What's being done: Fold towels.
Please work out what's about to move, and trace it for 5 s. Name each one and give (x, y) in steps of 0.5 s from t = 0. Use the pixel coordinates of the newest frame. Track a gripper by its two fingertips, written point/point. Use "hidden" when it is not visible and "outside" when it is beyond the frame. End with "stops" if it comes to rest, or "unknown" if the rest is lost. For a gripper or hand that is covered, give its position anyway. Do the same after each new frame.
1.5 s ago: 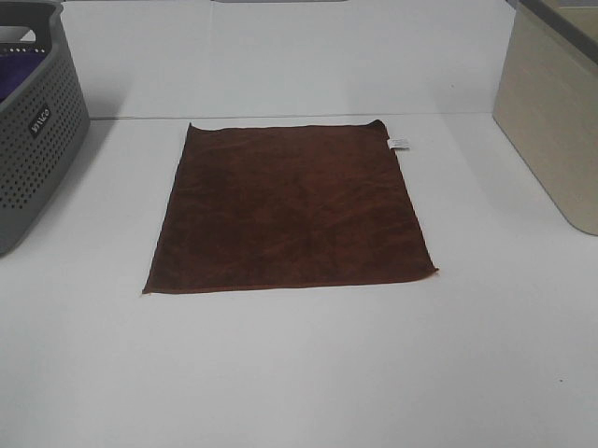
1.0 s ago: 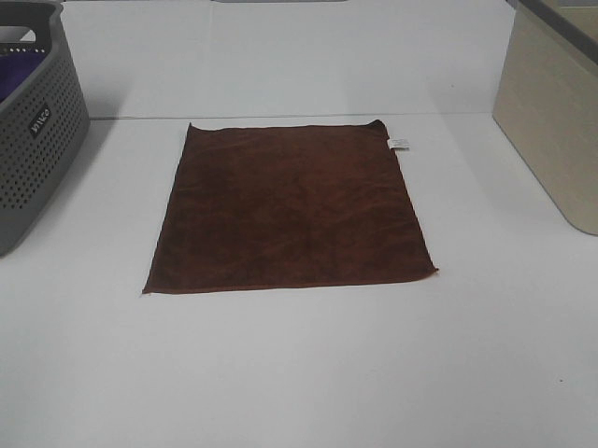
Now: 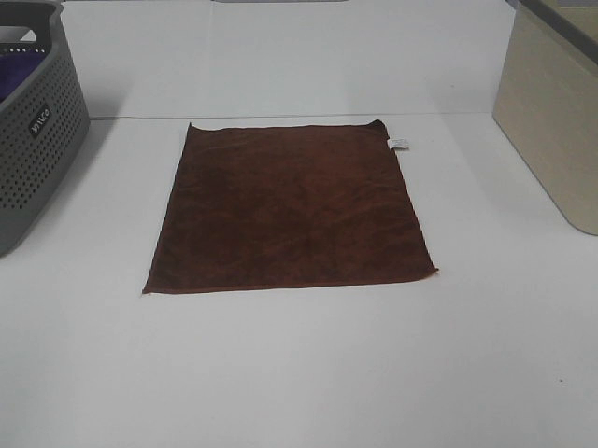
left gripper: outside outside outside outside outside outside outside outside outside (146, 253)/(86, 269) (159, 263)/(107, 285)
right gripper: outside outside outside outside outside outside outside outside outside (476, 201)/(535, 223) (454, 220)/(497, 249)

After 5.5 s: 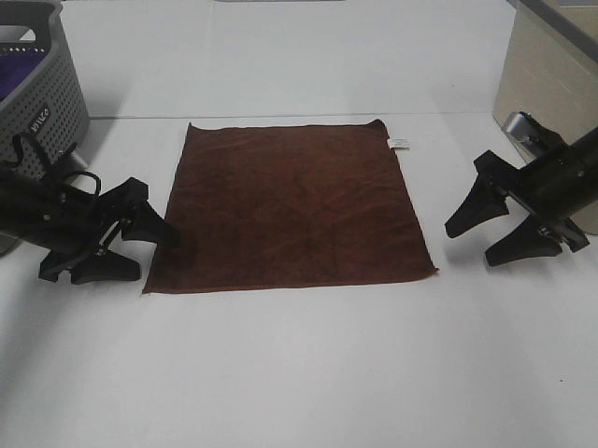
brown towel: (291, 209) (292, 208) (290, 209) (288, 212) (283, 219) (278, 212) (274, 191) (276, 199) stops
left gripper: (178, 241)/(140, 273) (213, 238)/(178, 273) (207, 253)/(186, 277) (191, 273)/(185, 282) (179, 257)/(174, 264) (179, 207)/(174, 214) (184, 148)/(179, 153) (197, 167)/(192, 170) (193, 169)/(179, 178) (197, 170)/(146, 186) (194, 174)/(141, 200)
right gripper: (448, 234)/(488, 262) (396, 239)/(431, 268) (391, 254)/(412, 274) (397, 272)/(402, 281) (396, 246)/(402, 254) (394, 183)/(399, 191) (378, 136)/(382, 144) (366, 156)/(373, 163) (378, 162)/(397, 172) (383, 155)/(433, 171) (390, 167)/(449, 184)

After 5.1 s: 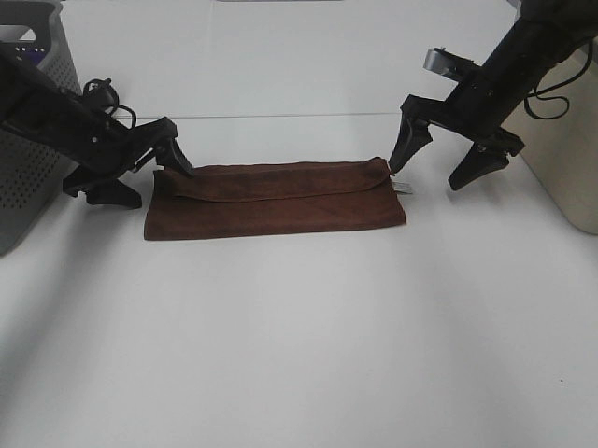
brown towel: (276, 201) (278, 200) (255, 185) (262, 179) (293, 184) (298, 187) (307, 189) stops
left gripper: (192, 175)/(141, 203) (199, 187)/(178, 197) (180, 153)/(175, 156) (227, 135)/(221, 137) (312, 143)/(305, 146) (341, 140)/(322, 150) (336, 125)/(283, 147) (263, 95)/(211, 118) (256, 104)/(203, 122) (252, 98)/(198, 115) (232, 49)/(172, 62)
right gripper: (392, 172)/(451, 189) (394, 173)/(455, 189) (397, 175)/(458, 190) (398, 176)/(459, 191) (398, 176)/(459, 191) (395, 173)/(455, 190) (376, 151)/(430, 178) (319, 87)/(353, 136) (308, 144)/(342, 186) (347, 142)/(384, 181) (352, 108)/(408, 134)

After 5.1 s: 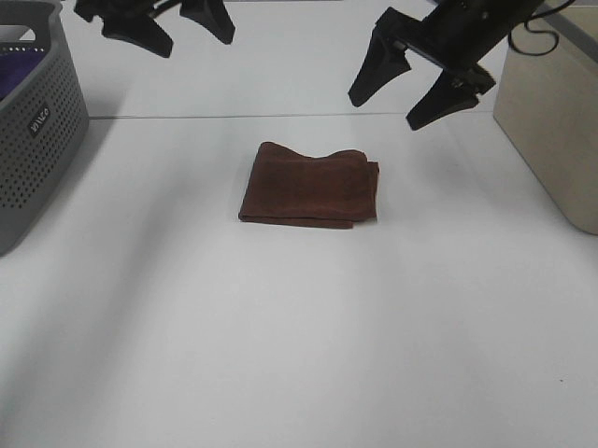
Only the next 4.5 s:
right gripper: (353, 104)/(411, 128) (428, 82)/(507, 94) outside outside outside outside outside outside outside outside

